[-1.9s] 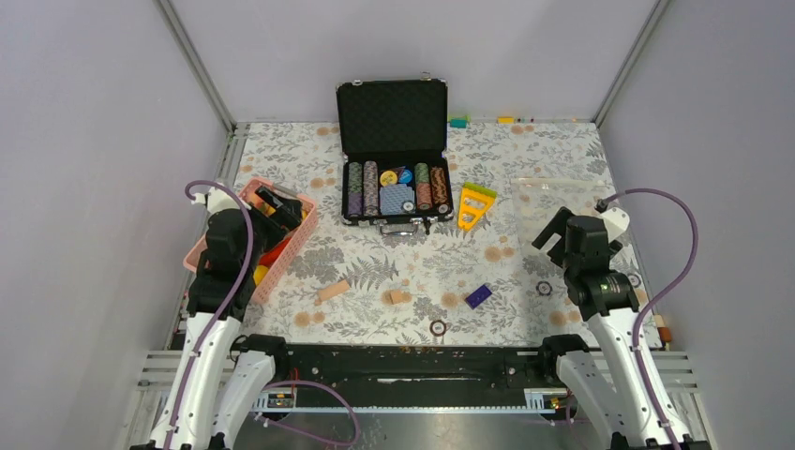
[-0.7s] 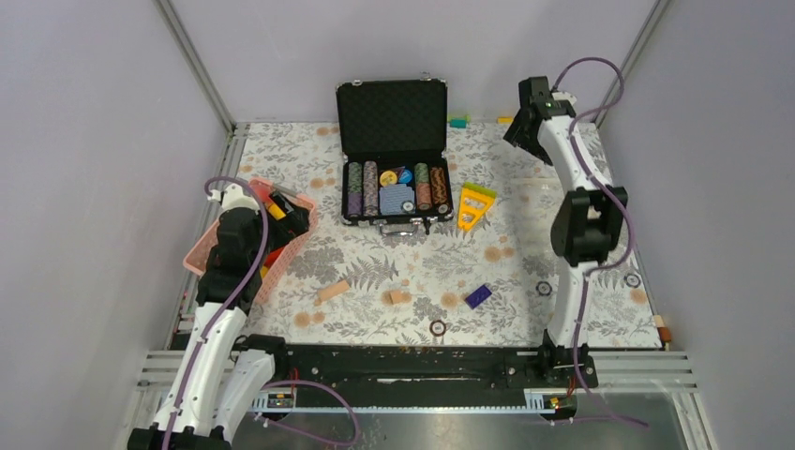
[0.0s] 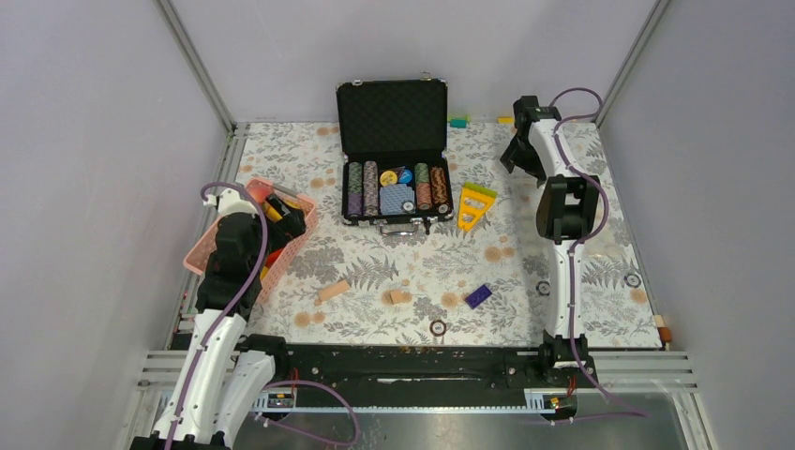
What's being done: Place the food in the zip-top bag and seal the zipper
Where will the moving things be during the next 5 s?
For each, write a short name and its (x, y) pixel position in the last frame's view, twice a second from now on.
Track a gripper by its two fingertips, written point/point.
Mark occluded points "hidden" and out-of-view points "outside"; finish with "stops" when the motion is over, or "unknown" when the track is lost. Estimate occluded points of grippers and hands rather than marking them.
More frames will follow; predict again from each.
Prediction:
clear zip-top bag: (562, 218) (562, 218) (564, 219) (572, 220) (523, 205) (452, 196) (439, 219) (435, 235) (436, 237) (440, 238) (444, 240)
robot's left gripper: (269, 228)/(301, 211) (266, 230)/(297, 212) (263, 231)/(295, 212) (263, 232)/(295, 213) (275, 230)/(304, 212) (327, 241)/(345, 226) (384, 251)/(403, 243) (396, 256)/(414, 246) (400, 255)/(417, 243) (406, 252)/(421, 240) (430, 245)/(432, 244)
robot's right gripper: (513, 172)/(539, 186) (512, 185)/(539, 197) (519, 193)/(532, 199) (527, 201)/(527, 201) (523, 196)/(523, 196) (455, 243)/(455, 243) (430, 279)/(430, 279) (430, 280)/(430, 280) (429, 281)/(429, 281) (426, 285)/(426, 285) (428, 290)/(428, 290)

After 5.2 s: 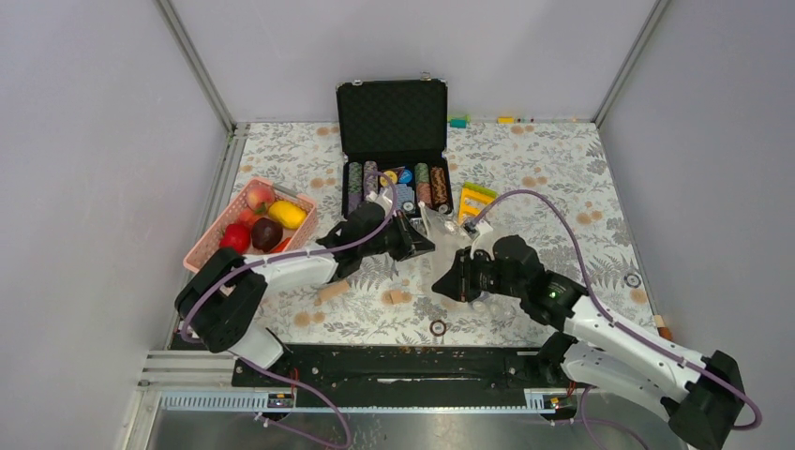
clear zip-top bag: (446, 241) (406, 205) (389, 233) (388, 261) (394, 259) (399, 257) (429, 236) (473, 236) (467, 249) (453, 260) (454, 262)
robot's left gripper: (435, 246)/(436, 246) (399, 211)/(399, 211) (389, 211)/(390, 211) (419, 239)/(420, 240) (423, 244)/(424, 244) (421, 246)/(422, 246) (373, 217)/(374, 217) (420, 228)/(421, 229) (428, 245)/(430, 246) (392, 261)/(398, 262) (383, 246)/(419, 253)
robot's right gripper: (432, 287)/(434, 286) (432, 282)/(453, 270) (434, 269)/(458, 259) (441, 244)/(472, 244) (434, 228)/(465, 232) (436, 235)/(447, 237) (481, 216)/(481, 216) (517, 222)/(517, 222) (498, 228)/(498, 228) (459, 232)/(459, 232) (451, 234)/(451, 234)

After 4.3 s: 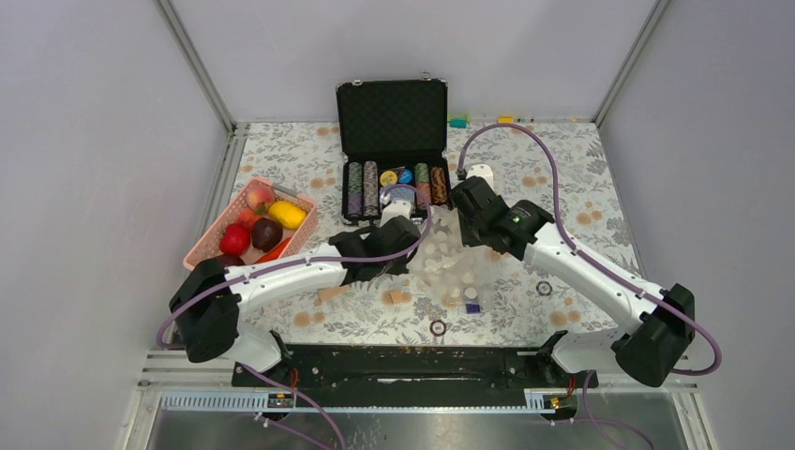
pink plastic basket: (251, 239) (251, 239) (251, 239) (267, 245) (295, 257) (323, 268) (330, 271) stops
dark purple plum: (266, 234) hidden hidden hidden hidden hidden (339, 266) (339, 266) (341, 266) (374, 247) (408, 255)
yellow pear: hidden hidden hidden (268, 287) (294, 300) (319, 313) (325, 316) stops
red tomato: (236, 239) (236, 239) (236, 239) hidden hidden hidden (308, 272) (308, 272) (308, 272) (308, 272) hidden
dark red apple: (226, 267) hidden hidden hidden hidden (298, 301) stops
yellow mango: (287, 214) hidden hidden hidden hidden (363, 244) (363, 244) (363, 244) (363, 244) hidden hidden
pink peach: (260, 196) hidden hidden hidden hidden hidden (332, 225) hidden hidden (332, 225) (332, 225)
red chili pepper: (272, 254) hidden hidden hidden hidden (344, 286) stops
long wooden block: (333, 291) (333, 291) (333, 291) (339, 293) (350, 298) (360, 302) stops
robot's left gripper: (399, 259)/(401, 259) (391, 254)/(419, 260) (321, 221)/(358, 211) (266, 236)/(297, 216) (305, 262)/(332, 245) (355, 282)/(383, 270) (353, 266)/(384, 257) (322, 268)/(357, 258) (329, 267)/(353, 260) (351, 249)/(372, 245) (420, 261)/(433, 267)
robot's right gripper: (471, 232)/(471, 232) (452, 234)/(452, 234) (455, 239)/(455, 239) (453, 239)/(453, 239) (453, 240)/(453, 240) (454, 240)/(454, 240) (457, 238)/(457, 238) (457, 239)/(457, 239) (457, 239)/(457, 239) (456, 239)/(456, 239) (449, 243)/(449, 243)

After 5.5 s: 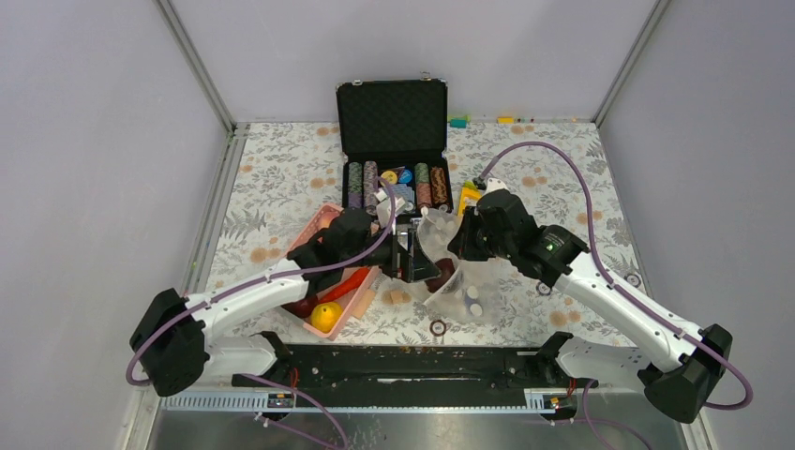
dark purple plum: (440, 273) (478, 275) (484, 271) (484, 271) (484, 271) (484, 271) (484, 271) (482, 271) (479, 271) (476, 269) hidden
yellow pear: (325, 316) (325, 316) (325, 316) (325, 316) (325, 316) (323, 309) (328, 272) (395, 264) (431, 264) (452, 284) (466, 284)
robot's left gripper: (419, 263)/(441, 272) (365, 260)/(397, 262) (307, 301)/(334, 296) (314, 309)/(330, 306) (319, 311)/(334, 309) (317, 306)/(320, 306) (313, 268)/(318, 267) (395, 257)/(398, 258) (417, 261)/(420, 262) (415, 264)/(435, 270) (386, 256)/(418, 262)

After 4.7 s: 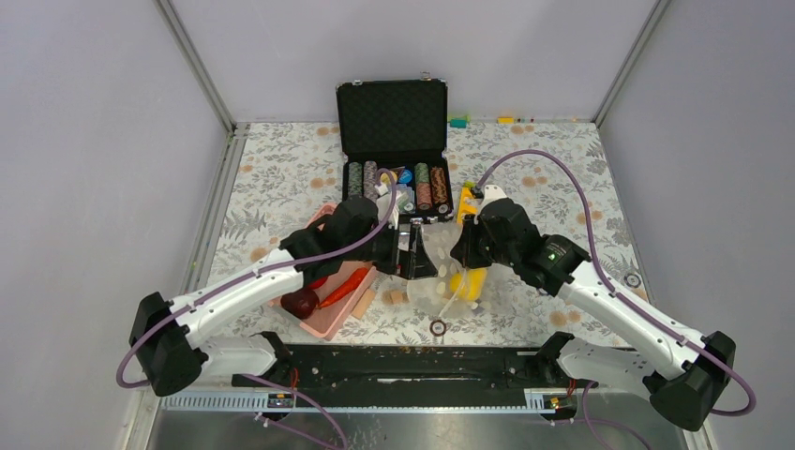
red tomato: (314, 275) (314, 275) (314, 275) (315, 275) (316, 274) (319, 268) (325, 254) (372, 263) (419, 280) (436, 280) (441, 288)
robot's left gripper: (410, 264)/(437, 272) (342, 248)/(378, 244) (283, 275)/(318, 257) (294, 275)/(328, 259) (297, 273)/(328, 260) (301, 270)/(329, 259) (301, 255)/(328, 241) (371, 243)/(391, 248) (413, 269)/(430, 282) (424, 264)/(451, 276) (410, 258)/(441, 268)

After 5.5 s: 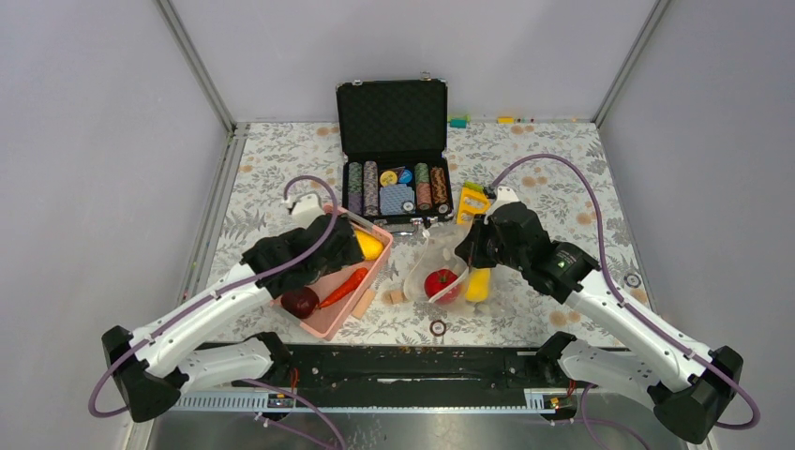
red tomato: (442, 285) (442, 285) (442, 285) (442, 285) (443, 284) (444, 290) (448, 291) (455, 290) (455, 285) (453, 279) (460, 282)
dark red apple: (299, 302) (299, 302) (309, 299) (321, 295) (327, 280) (382, 270) (427, 277) (432, 282) (429, 284) (433, 281) (440, 278)
robot's left gripper: (319, 262)/(357, 249) (277, 297)/(310, 273) (289, 304)/(322, 283) (308, 302)/(338, 286) (313, 289)/(341, 275) (377, 260)/(399, 264) (425, 271)/(445, 285) (430, 262)/(457, 276) (415, 253)/(440, 269) (364, 249)/(397, 256) (323, 254)/(362, 249)
robot's right gripper: (457, 249)/(457, 249) (458, 248)/(458, 248) (458, 248)/(458, 248) (459, 248)/(459, 248) (461, 247)/(461, 247) (456, 251)/(456, 251) (452, 255)/(452, 255) (452, 254)/(452, 254) (457, 244)/(457, 244) (466, 238)/(466, 238) (496, 245)/(496, 245)

